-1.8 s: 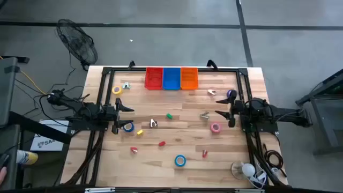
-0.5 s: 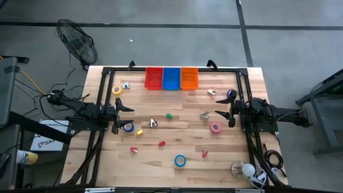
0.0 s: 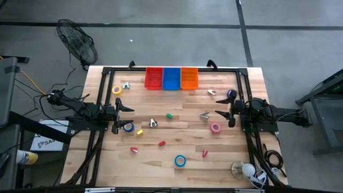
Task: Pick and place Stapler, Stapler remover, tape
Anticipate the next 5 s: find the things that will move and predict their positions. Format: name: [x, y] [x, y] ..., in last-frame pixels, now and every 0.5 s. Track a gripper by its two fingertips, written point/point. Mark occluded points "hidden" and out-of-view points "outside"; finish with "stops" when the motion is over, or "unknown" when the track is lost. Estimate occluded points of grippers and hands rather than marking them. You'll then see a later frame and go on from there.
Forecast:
robot's right gripper: [215, 111]/[215, 103] [215, 107]/[217, 98] [224, 87]/[231, 83] [228, 83]/[234, 81] [228, 85]/[235, 84] [225, 92]/[233, 92] [226, 95]/[233, 95] [223, 95]/[231, 95] [224, 97]/[231, 96] [226, 97]/[230, 96] [226, 97]/[227, 97]

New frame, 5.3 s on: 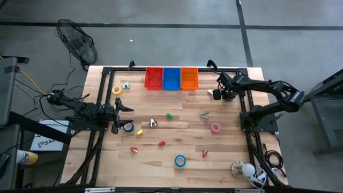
purple tape roll: [230, 94] [216, 86] [208, 81] hidden hidden hidden [187, 75] [187, 75] hidden hidden hidden
robot's right gripper: [225, 97]/[226, 97] [210, 87]/[211, 87] [197, 80]/[198, 80] [187, 77]/[188, 76] [185, 77]/[186, 76] [186, 76]/[186, 75] [185, 78]/[185, 77] [184, 78]/[184, 77] [185, 78]/[186, 77] [186, 78]/[188, 75] [189, 76]/[191, 72]

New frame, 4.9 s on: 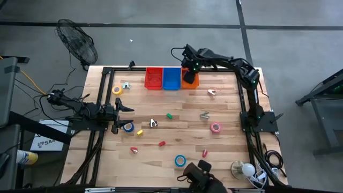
robot's right gripper: [189, 77]/[190, 73] [192, 75]/[194, 71] [198, 81]/[200, 77] [199, 88]/[201, 85] [196, 96]/[197, 92] [196, 101]/[198, 96] [203, 109]/[205, 105] [213, 119]/[217, 117] [211, 129]/[216, 127] [210, 127]/[214, 125] [211, 130]/[215, 128]

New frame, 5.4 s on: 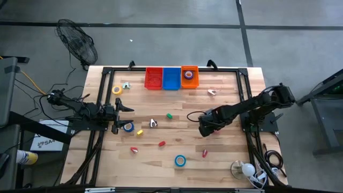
pink tape roll: [215, 128] [215, 128] hidden hidden hidden [190, 76] hidden hidden hidden hidden [191, 83]
robot's right gripper: [211, 130]/[214, 128] [211, 130]/[213, 129] [211, 129]/[211, 129] [202, 116]/[203, 116] [194, 96]/[195, 95] [188, 81]/[189, 81] [188, 77]/[189, 77] [189, 81]/[190, 80] [190, 85]/[190, 85] [189, 86]/[190, 84] [188, 81]/[190, 79]

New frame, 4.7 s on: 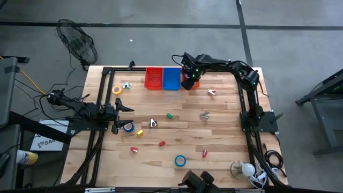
robot's right gripper: [189, 86]/[191, 83] [189, 82]/[191, 79] [187, 102]/[189, 97] [182, 127]/[184, 123] [179, 154]/[179, 149] [177, 162]/[177, 157] [179, 159]/[179, 154] [181, 159]/[181, 154] [182, 155]/[182, 152] [182, 134]/[183, 134] [185, 100]/[185, 99]

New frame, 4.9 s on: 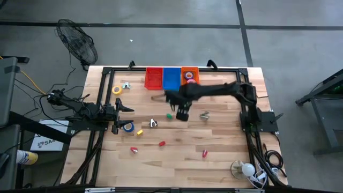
robot's right gripper: [184, 107]/[184, 106] [190, 78]/[190, 78] [192, 68]/[193, 68] [191, 72]/[192, 71] [191, 71]/[192, 71] [192, 71]/[193, 70] [191, 71]/[192, 70] [191, 71]/[193, 69] [192, 69]/[194, 67] [204, 78]/[206, 75] [208, 80]/[211, 77]

